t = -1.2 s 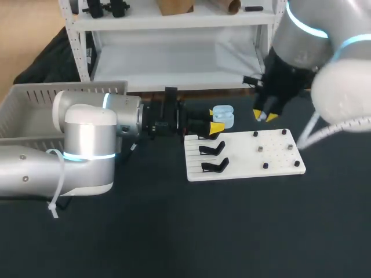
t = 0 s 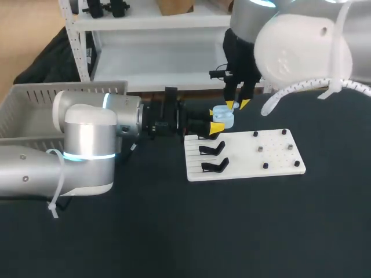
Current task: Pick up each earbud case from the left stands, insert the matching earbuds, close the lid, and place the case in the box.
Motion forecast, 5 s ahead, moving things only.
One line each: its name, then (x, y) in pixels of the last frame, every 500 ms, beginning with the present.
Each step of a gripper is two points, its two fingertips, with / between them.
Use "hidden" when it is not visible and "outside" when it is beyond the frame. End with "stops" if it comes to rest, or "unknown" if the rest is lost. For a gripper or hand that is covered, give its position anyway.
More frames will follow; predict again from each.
light blue earbud: (235, 106) (227, 106) (223, 108) (222, 109) (222, 111) (222, 111) (221, 111) (220, 111) (220, 111) (220, 113) (219, 114)
robot's right gripper: (233, 107)/(239, 106) (223, 106)/(230, 105) (220, 109)/(226, 107) (219, 110)/(225, 109) (218, 112)/(225, 111) (219, 112)/(225, 111) (219, 112)/(225, 111) (218, 112)/(224, 111) (217, 112)/(223, 111) (218, 115)/(224, 114) (212, 112)/(226, 110)

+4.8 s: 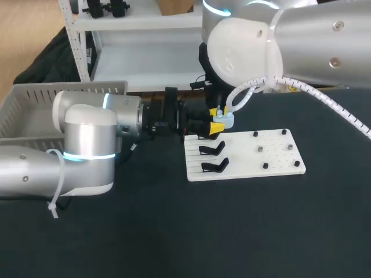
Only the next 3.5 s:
light blue earbud case: (223, 118) (223, 118) (223, 118) (220, 115) (217, 113) (206, 108) (161, 93) (115, 78)
robot's left gripper: (223, 119)/(224, 125) (223, 119)/(224, 125) (223, 119)/(224, 125) (223, 119)/(224, 125) (223, 119)/(224, 125) (206, 103)/(207, 108) (154, 72)/(157, 78) (108, 75)/(112, 79)
robot's right gripper: (217, 114)/(223, 113) (214, 103)/(229, 100) (222, 97)/(255, 94) (228, 107)/(262, 104) (229, 108)/(264, 106) (245, 93)/(282, 94) (249, 96)/(285, 98) (248, 96)/(285, 98)

